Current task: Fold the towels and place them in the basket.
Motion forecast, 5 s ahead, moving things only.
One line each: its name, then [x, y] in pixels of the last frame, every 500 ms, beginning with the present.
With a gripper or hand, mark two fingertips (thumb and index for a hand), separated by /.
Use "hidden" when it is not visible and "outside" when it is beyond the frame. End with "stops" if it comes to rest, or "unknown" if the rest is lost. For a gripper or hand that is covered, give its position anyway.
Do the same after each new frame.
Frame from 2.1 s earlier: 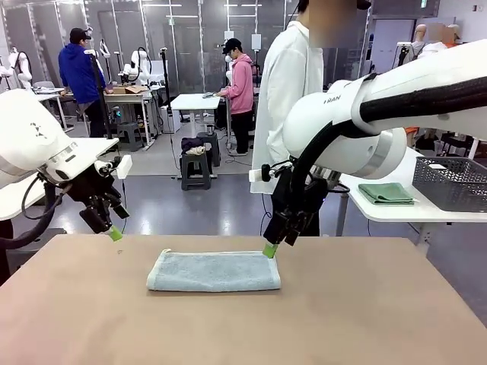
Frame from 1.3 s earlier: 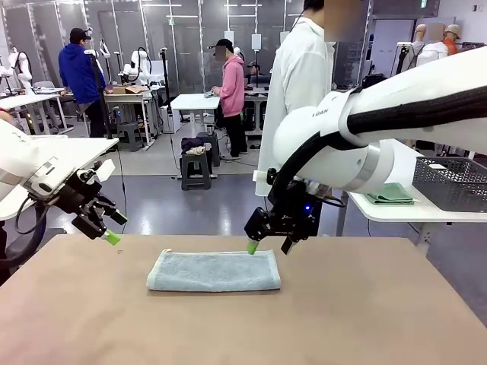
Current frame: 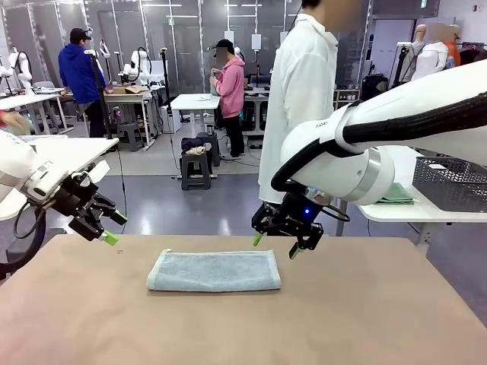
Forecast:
green towel: hidden hidden [368, 104] [347, 124] [344, 137] hidden hidden hidden hidden hidden hidden
hand on the left: outside outside outside [361, 99]/[368, 105] outside [398, 102]/[403, 106] outside outside outside outside outside
hand on the right: outside outside [359, 78]/[361, 84] [350, 94]/[353, 99] [349, 110]/[352, 116] [371, 95]/[375, 101] outside outside outside outside outside
robot's right gripper: [289, 257]/[255, 243] [286, 265]/[254, 251] [285, 267]/[256, 256] [285, 268]/[256, 258] [280, 270]/[254, 262] [277, 271]/[255, 265] [275, 272]/[256, 268] [272, 272]/[254, 268] [269, 274]/[260, 272] [266, 273]/[263, 272] [269, 273]/[267, 272]

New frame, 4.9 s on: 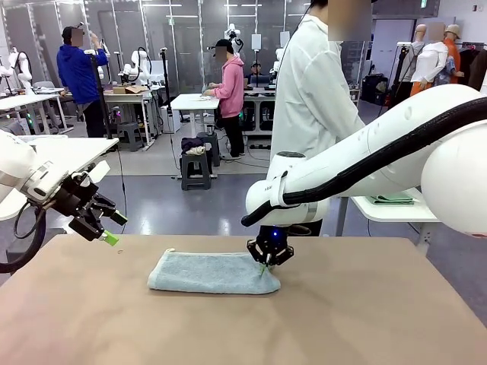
light blue towel: [214, 273] [248, 274] [257, 272] [245, 271] [234, 271] [231, 271] stops
green towel: hidden hidden hidden hidden hidden hidden hidden hidden [371, 169] [390, 177] [392, 193]
hand on the left: outside outside outside outside outside outside outside [364, 168]/[373, 170] [382, 161]/[386, 168] [407, 167]/[413, 171] [405, 183]/[409, 194]
robot's right gripper: [267, 273]/[265, 273] [303, 274]/[300, 274] [309, 252]/[306, 252] [262, 246]/[259, 246] [229, 259]/[226, 259] [225, 260]/[214, 258] [229, 258]/[203, 254] [262, 247]/[230, 239] [288, 257]/[259, 243] stops

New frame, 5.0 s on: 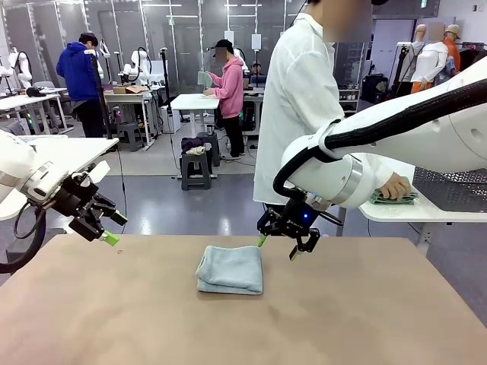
light blue towel: [230, 270] [230, 270] [230, 270] [230, 270] [230, 270] [230, 270] [230, 270] [230, 270] [231, 270] [258, 265] [325, 262]
light blue towel with white tag: hidden hidden hidden [348, 144] [348, 144] [348, 144] [348, 144] [348, 144] [348, 135] [347, 103] [314, 113]
hand on the left: [405, 183]/[409, 194] outside outside outside outside outside outside outside outside outside [325, 142]/[326, 148]
hand on the right: outside outside outside outside outside [333, 138]/[336, 141] [345, 133]/[349, 133] [350, 135]/[355, 134] [353, 122]/[357, 124] [349, 88]/[354, 86] [320, 113]/[321, 119]
robot's right gripper: [289, 259]/[260, 245] [289, 258]/[260, 244] [279, 259]/[251, 247] [274, 263]/[246, 252] [268, 269]/[240, 258] [262, 273]/[240, 264] [254, 271]/[245, 268] [250, 270]/[248, 269] [251, 270]/[249, 269] [269, 265]/[267, 265] [342, 262]/[340, 262]

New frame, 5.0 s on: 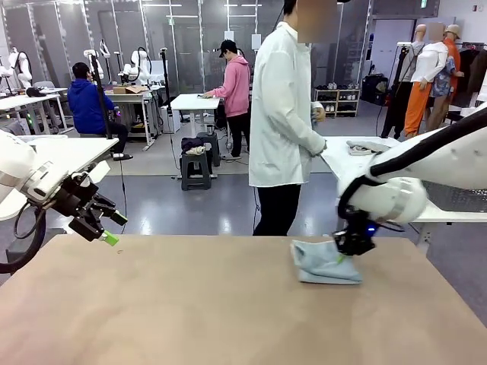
light blue towel: [325, 262] [390, 261] [388, 257] stops
light blue towel with white tag: [314, 113] [299, 120] [301, 131] [279, 160] [261, 173] [234, 179] [237, 202] [235, 221] [230, 197] [225, 263] [219, 311]
hand on the left: [325, 142]/[326, 148] [307, 135]/[308, 141] [298, 135]/[303, 142] [280, 139]/[281, 147] [252, 137]/[249, 145] [223, 138]/[218, 145] [212, 162]/[211, 170] [206, 183]/[205, 190] [193, 156]/[193, 163] [178, 210]/[178, 218] [171, 255]/[170, 263]
hand on the right: [320, 113]/[321, 119] [307, 114]/[305, 122] [311, 120]/[307, 125] [289, 130]/[290, 137] [272, 139]/[275, 145] [259, 153]/[262, 161] [267, 174]/[269, 182] [268, 196]/[270, 205] [271, 170]/[271, 179] [274, 217]/[276, 228] [273, 257]/[277, 269]
robot's right gripper: [342, 262]/[340, 262] [404, 259]/[402, 259] [407, 254]/[396, 252] [418, 239]/[394, 236] [427, 219]/[397, 214] [450, 187]/[411, 182] [461, 186]/[421, 182] stops

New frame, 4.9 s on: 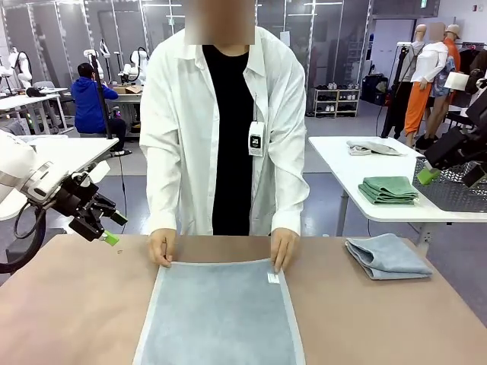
light blue towel with white tag: [220, 316] [216, 295] stops
gray towel: [372, 148] [372, 148] [372, 148] [372, 148] [372, 148] hidden hidden hidden [360, 147] [340, 148] [339, 150]
hand on the left: [170, 258]/[169, 266] [174, 245]/[173, 251] [220, 217]/[217, 224] [257, 191]/[254, 199] [269, 176]/[268, 185] outside outside outside outside [341, 115]/[345, 121] [350, 132]/[350, 140]
hand on the right: [273, 259]/[277, 271] [272, 249]/[275, 259] [283, 214]/[288, 224] [290, 193]/[295, 202] outside outside outside outside outside outside [345, 116]/[348, 121]
robot's left gripper: [115, 242]/[125, 223] [115, 242]/[125, 223] [116, 236]/[125, 216] [140, 229]/[146, 204] [142, 246]/[151, 216] [134, 258]/[145, 228] [133, 259]/[145, 228] [140, 274]/[154, 242] [126, 314]/[141, 278] [117, 345]/[132, 308] [129, 343]/[141, 306]
robot's right gripper: [461, 185]/[421, 180] [461, 185]/[421, 180] [454, 182]/[415, 179] [351, 174]/[325, 190] [274, 211]/[266, 244] [272, 238]/[272, 272] [271, 237]/[271, 272] [268, 246]/[268, 281] [263, 287]/[264, 324] [270, 311]/[271, 349] [278, 315]/[278, 354]

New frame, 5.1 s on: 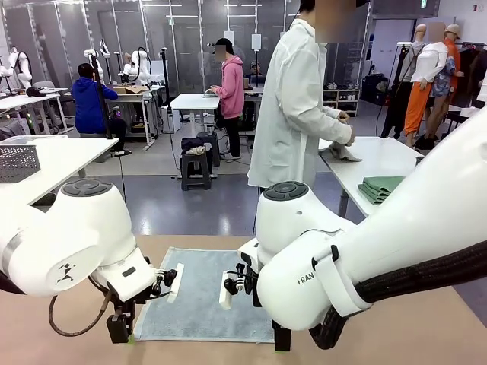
gray towel: [340, 151] [345, 150] [401, 109] [374, 165] [368, 166] [363, 165] [365, 163] [367, 164] [367, 164] [364, 161] [358, 154]
hand on the left: [352, 137]/[351, 145] [372, 138]/[371, 144] [410, 85]/[412, 94] [374, 161]/[371, 170] [356, 170]/[354, 177] [365, 151]/[361, 160] [390, 154]/[387, 163] [394, 161]/[389, 169] [385, 166]/[389, 168] [355, 161]/[354, 166] [348, 161]/[346, 168]
hand on the right: [345, 116]/[348, 121] [352, 113]/[355, 117] [374, 75]/[377, 81] [353, 135]/[355, 141] outside outside outside outside outside [350, 145]/[352, 151] [346, 134]/[351, 138]
robot's left gripper: [130, 342]/[142, 305] [130, 342]/[142, 305] [131, 347]/[143, 309] [134, 352]/[145, 315] [136, 351]/[146, 319] [137, 351]/[145, 326] [138, 350]/[146, 324] [139, 345]/[144, 328] [142, 335]/[143, 335] stops
robot's right gripper: [279, 315]/[279, 354] [280, 316]/[280, 355] [281, 316]/[281, 354] [281, 319]/[281, 357] [282, 323]/[282, 356] [283, 327]/[283, 354] [283, 326]/[283, 353] [282, 326]/[282, 351] [281, 335]/[281, 343] [282, 338]/[282, 341] [283, 336]/[283, 339]

